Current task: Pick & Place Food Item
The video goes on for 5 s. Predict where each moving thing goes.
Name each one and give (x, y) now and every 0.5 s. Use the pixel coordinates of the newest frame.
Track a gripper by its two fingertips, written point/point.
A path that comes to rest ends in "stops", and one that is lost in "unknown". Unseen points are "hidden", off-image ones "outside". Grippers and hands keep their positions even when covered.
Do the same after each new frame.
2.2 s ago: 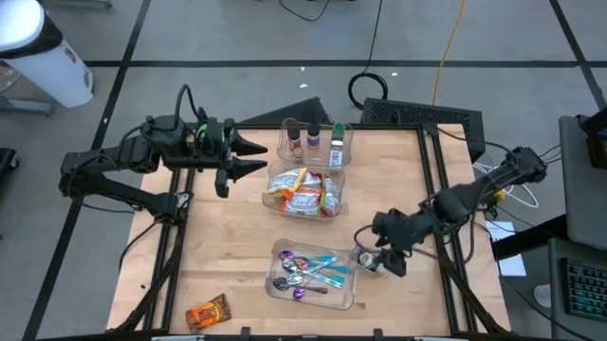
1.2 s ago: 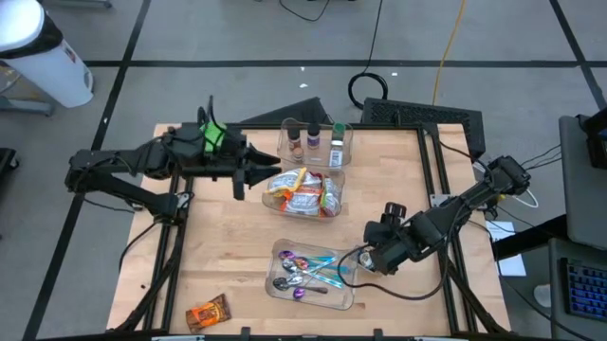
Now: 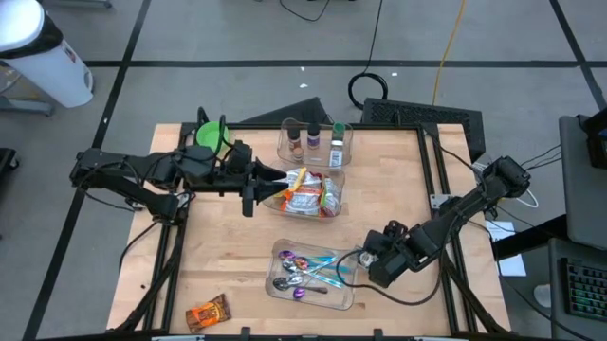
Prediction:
spice jar with tan lid: (365, 258) (364, 258) (363, 256) (362, 253) (361, 251) (370, 243) (369, 224) (349, 183) (336, 153) (330, 150) (328, 148)
robot's left gripper: (288, 176)/(289, 185) (287, 172)/(289, 181) (287, 170)/(289, 179) (287, 170)/(289, 179) (286, 170)/(289, 179) (285, 172)/(288, 182) (288, 168)/(291, 178) (308, 146)/(311, 154) (312, 135)/(312, 145) (318, 140)/(316, 155) (323, 143)/(326, 162)
robot's right gripper: (370, 267)/(380, 244) (374, 273)/(384, 252) (375, 269)/(386, 250) (373, 268)/(383, 250) (371, 261)/(378, 247) (379, 257)/(385, 242) (383, 245)/(389, 232) (349, 196)/(352, 184) (333, 168)/(340, 153) (328, 167)/(336, 152) (328, 165)/(336, 150)

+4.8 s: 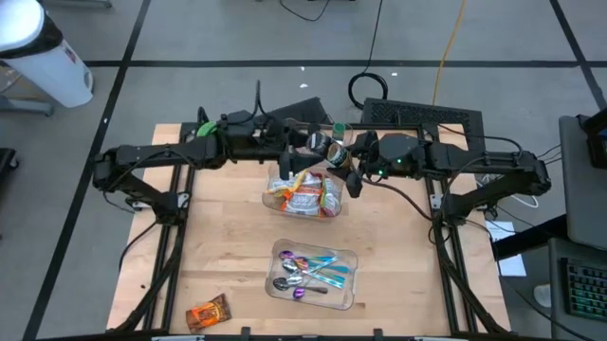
spice jar with tan lid: (328, 149) (328, 148) (328, 148) (323, 143) (317, 138) (312, 132) (309, 125) (306, 118) stops
robot's left gripper: (321, 143)/(323, 160) (322, 137)/(327, 156) (321, 136)/(327, 151) (321, 137)/(326, 151) (320, 135)/(324, 150) (299, 117)/(300, 129) (291, 107)/(290, 112) (292, 105)/(290, 107) (293, 105)/(291, 106) (294, 106)/(292, 107) (297, 108)/(294, 112)
robot's right gripper: (328, 165)/(336, 151) (328, 165)/(336, 150) (328, 167)/(335, 152) (328, 169)/(335, 154) (330, 170)/(337, 146) (338, 150)/(345, 123) (326, 152)/(340, 118) (305, 146)/(324, 116) (306, 133)/(327, 106) (308, 130)/(323, 110) (307, 133)/(322, 113)

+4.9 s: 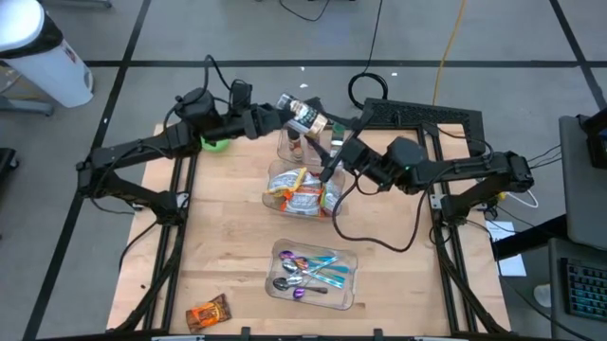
spice jar with tan lid: (302, 115) (311, 111) (321, 107) (319, 117) (311, 133) (312, 143) (315, 149) stops
robot's left gripper: (297, 109)/(294, 112) (294, 98)/(292, 108) (279, 72)/(279, 82) (268, 60)/(269, 70) (275, 78)/(271, 87) (280, 90)/(277, 99) (282, 94)/(278, 103) (283, 97)/(280, 106) (286, 106)/(283, 116) (287, 109)/(285, 119) (287, 112)/(285, 122)
robot's right gripper: (307, 133)/(322, 112) (317, 126)/(332, 106) (330, 124)/(343, 102) (327, 125)/(334, 105) (315, 141)/(319, 124) (321, 148)/(322, 132) (322, 151)/(322, 135) (323, 153)/(323, 138) stops

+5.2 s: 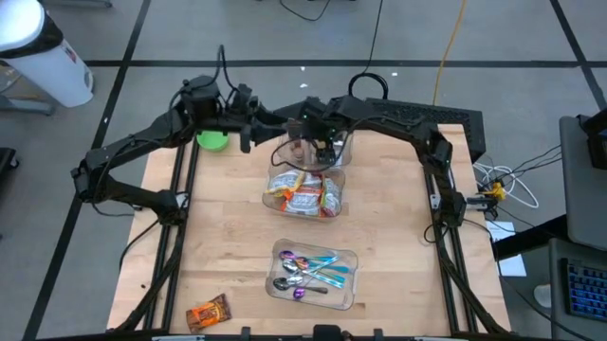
robot's left gripper: (287, 120)/(286, 131) (259, 149)/(262, 160) (230, 173)/(234, 185) (220, 220)/(227, 232) (226, 277)/(233, 291) (224, 294)/(236, 304) (209, 305)/(227, 306) (209, 302)/(226, 305) (213, 297)/(230, 299) (211, 300)/(226, 303) (216, 302)/(219, 303)
robot's right gripper: (322, 153)/(323, 134) (304, 138)/(310, 121) (308, 169)/(308, 153) (318, 219)/(314, 204) (338, 275)/(328, 257) (347, 290)/(335, 271) (341, 283)/(333, 263) (341, 281)/(335, 262) (340, 278)/(334, 260) stops

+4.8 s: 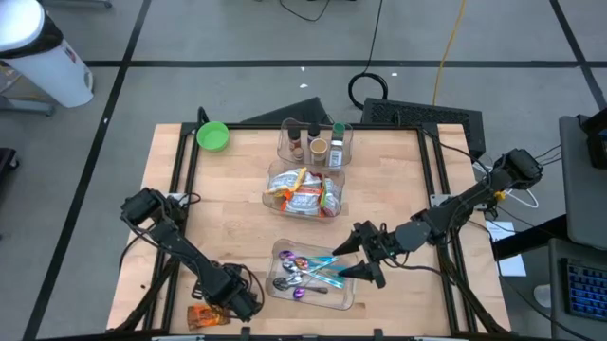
orange and brown snack packet: (209, 314) (203, 310) (209, 288) hidden hidden hidden hidden hidden hidden hidden hidden
robot's left gripper: (214, 302)/(222, 304) (218, 301)/(219, 301) (220, 280)/(220, 280) (227, 240)/(227, 240) (238, 226)/(238, 226) (249, 197)/(249, 197) (269, 159)/(269, 159) (278, 141)/(278, 141) (281, 124)/(281, 124) (281, 121)/(281, 121) (288, 126)/(288, 126)
robot's right gripper: (338, 274)/(333, 255) (336, 270)/(332, 252) (333, 263)/(329, 245) (331, 259)/(328, 242) stops

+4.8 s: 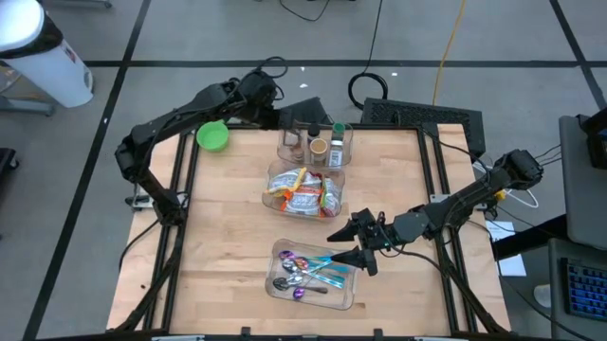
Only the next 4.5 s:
orange and brown snack packet: hidden hidden (282, 139) (283, 143) (284, 145) (286, 148) (287, 151) stops
robot's left gripper: (286, 125)/(286, 125) (286, 125)/(286, 125) (282, 127)/(282, 127) (278, 132)/(278, 132) (280, 135)/(280, 135) (283, 140)/(283, 140) (286, 146)/(286, 146) (284, 144)/(286, 144) (280, 139)/(290, 141) (281, 114)/(286, 119)
robot's right gripper: (331, 257)/(327, 241) (331, 257)/(327, 241) (330, 256)/(327, 239) (330, 256)/(327, 239) (328, 252)/(326, 236) (328, 251)/(326, 235) (328, 251)/(326, 235) (328, 251)/(326, 235) (327, 250)/(325, 234) (353, 199)/(351, 185)

